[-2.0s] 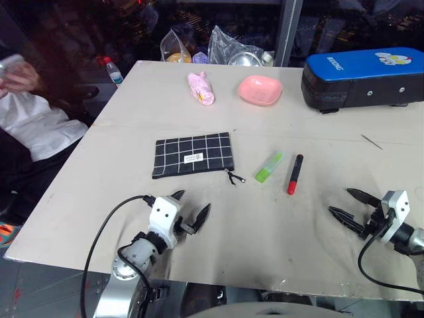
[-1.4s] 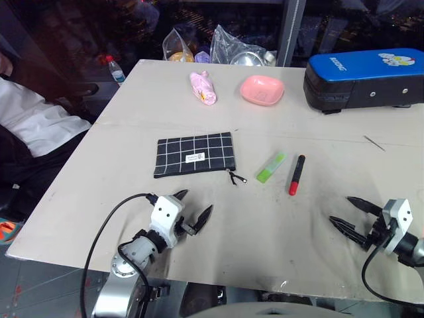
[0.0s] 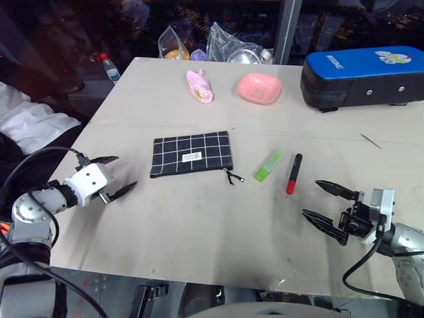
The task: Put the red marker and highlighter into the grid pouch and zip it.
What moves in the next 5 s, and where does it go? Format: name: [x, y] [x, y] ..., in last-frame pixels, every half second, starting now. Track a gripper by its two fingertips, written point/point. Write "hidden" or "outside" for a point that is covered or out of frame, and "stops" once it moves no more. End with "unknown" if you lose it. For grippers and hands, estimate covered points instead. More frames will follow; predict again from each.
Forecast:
black grid pouch: [192, 154] [202, 153] [201, 152] [201, 150] [222, 134] [248, 133] [247, 136] [246, 136] [245, 138] stops
red and black marker: [294, 174] [304, 176] [302, 176] [301, 175] [299, 174] stops
green highlighter: [268, 166] [278, 167] [276, 167] [275, 167] [273, 166] stops
left gripper: [119, 157]/[137, 182] [147, 147]/[159, 173] [162, 144]/[173, 171] [179, 159]/[182, 166] [199, 146]/[201, 149] [224, 140]/[226, 143] [226, 146]/[228, 150] [227, 150]/[229, 153] [217, 142]/[237, 154] [215, 149]/[232, 168] [223, 156]/[225, 158]
right gripper: [315, 181]/[302, 211] [315, 179]/[300, 207] [316, 179]/[300, 207] [317, 178]/[300, 205] [309, 168]/[291, 197] [288, 145]/[264, 164] [284, 137]/[262, 145] [276, 137]/[273, 139] stops

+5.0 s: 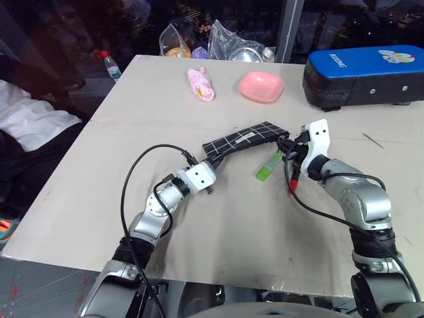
black grid pouch: [245, 141] [248, 140] [252, 142] [259, 142] [259, 144] [257, 136] [256, 135] [254, 132] [252, 129] [250, 127] [244, 127]
red and black marker: [297, 173] [295, 173] [297, 173] [297, 173] [297, 173] [296, 173] [296, 173] [296, 173] [295, 173] [293, 170] [310, 157]
left gripper: [223, 156]/[225, 158] [226, 155]/[228, 158] [228, 155]/[230, 158] [234, 155]/[236, 157] [234, 153]/[236, 156] [233, 146]/[235, 148] [235, 142]/[237, 144] [233, 137]/[235, 140] [231, 133]/[233, 136] [230, 131]/[232, 133] [225, 131]/[227, 134]
right gripper: [280, 138]/[276, 140] [270, 140]/[268, 142] [256, 148]/[254, 150] [240, 154]/[238, 156] [242, 151]/[238, 167] [269, 135]/[264, 143] [250, 134]/[248, 139] [279, 137]/[264, 148] [307, 140]/[281, 158] [296, 176]/[280, 178] [313, 161]/[306, 166]

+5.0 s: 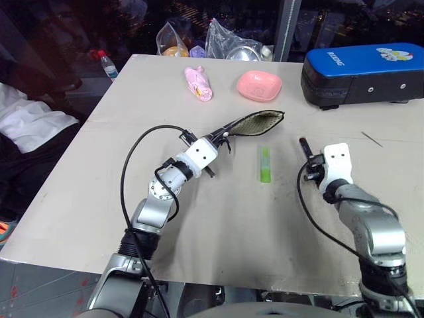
black grid pouch: [244, 127] [247, 127] [250, 128] [250, 123] [242, 126] [241, 126] [241, 129] [249, 130] [261, 132] [269, 133] [279, 139]
red and black marker: [310, 157] [286, 137] [248, 134] [235, 129] [227, 132] [225, 131] hidden [235, 134] [244, 134] hidden hidden
green highlighter: [265, 164] [265, 164] [265, 164] [266, 164] [264, 164] [267, 160] [281, 140] [277, 125] [265, 133] [268, 134] [278, 137]
left gripper: [225, 131]/[227, 134] [229, 133]/[231, 135] [234, 134]/[236, 137] [234, 134]/[236, 136] [223, 130]/[225, 133] [222, 131]/[224, 133] [223, 134]/[225, 136] [231, 133]/[233, 136] [241, 136]/[243, 138] [245, 135]/[247, 138] [256, 140]/[258, 143]
right gripper: [313, 161]/[306, 166] [291, 139]/[286, 144] [255, 131]/[254, 136] [257, 100]/[257, 134] [274, 166]/[252, 176] [271, 164]/[256, 173] [291, 142]/[286, 150] [289, 119]/[287, 132] [275, 120]/[275, 137] [299, 110]/[284, 138] [291, 145]/[272, 163]

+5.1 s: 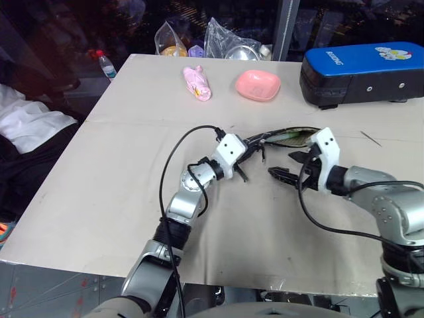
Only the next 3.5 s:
black grid pouch: [282, 140] [288, 144] [288, 145] [287, 144] [286, 143] [284, 143] [282, 147] [281, 151]
left gripper: [258, 142]/[260, 144] [264, 149]/[266, 152] [264, 152]/[266, 155] [264, 153]/[266, 156] [264, 154]/[266, 157] [259, 152]/[264, 160] [251, 147]/[260, 164] [243, 143]/[256, 168]
right gripper: [288, 154]/[268, 170] [271, 156]/[258, 166] [267, 154]/[262, 158] [278, 150]/[275, 153] [294, 146]/[291, 150] [311, 150]/[305, 156] [324, 161]/[310, 172] [336, 173]/[316, 188]

